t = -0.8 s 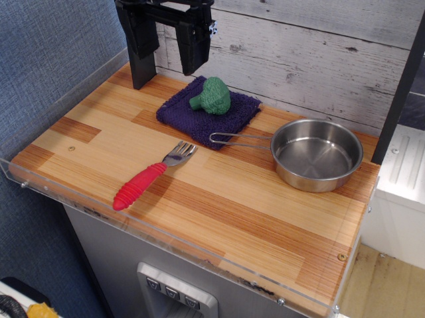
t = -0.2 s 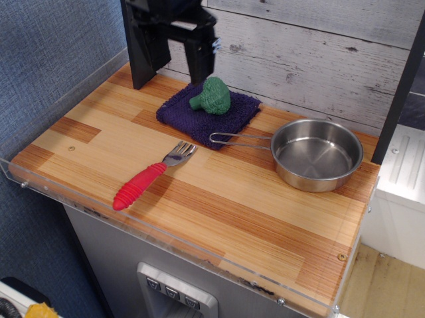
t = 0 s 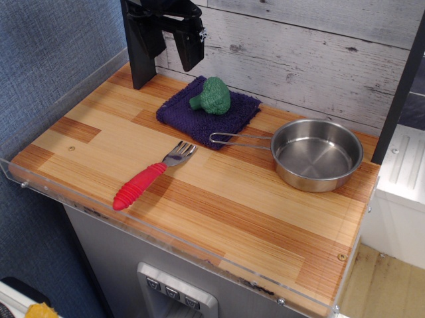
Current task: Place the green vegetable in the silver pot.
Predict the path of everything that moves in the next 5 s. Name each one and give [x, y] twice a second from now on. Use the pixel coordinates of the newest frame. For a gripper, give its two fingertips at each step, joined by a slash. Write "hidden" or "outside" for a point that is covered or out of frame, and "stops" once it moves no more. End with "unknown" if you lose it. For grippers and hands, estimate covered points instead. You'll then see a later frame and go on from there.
green toy broccoli: [212, 97] [212, 97] [212, 97] [212, 97] [212, 97] [212, 97] [209, 95] [220, 83] [249, 88] [278, 114] [300, 132]
black robot gripper: [157, 54]/[192, 68] [168, 63]/[202, 75] [184, 65]/[217, 79] [190, 74]/[223, 89] [194, 89]/[225, 103] [197, 95]/[225, 108] [195, 94]/[221, 106] [206, 81]/[232, 93] [235, 84]/[262, 97] [264, 110]/[292, 125] [287, 126]/[315, 144]

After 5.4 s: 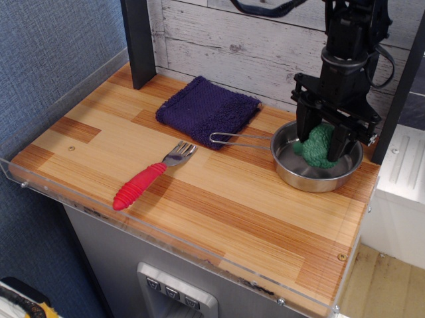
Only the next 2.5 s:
green toy broccoli: [318, 146] [316, 150] [314, 155] stops
black robot gripper: [305, 139]/[333, 160] [277, 105]/[315, 124] [250, 72]/[297, 89] [229, 61]/[278, 78] [212, 66]/[258, 83] [199, 70]/[242, 87]

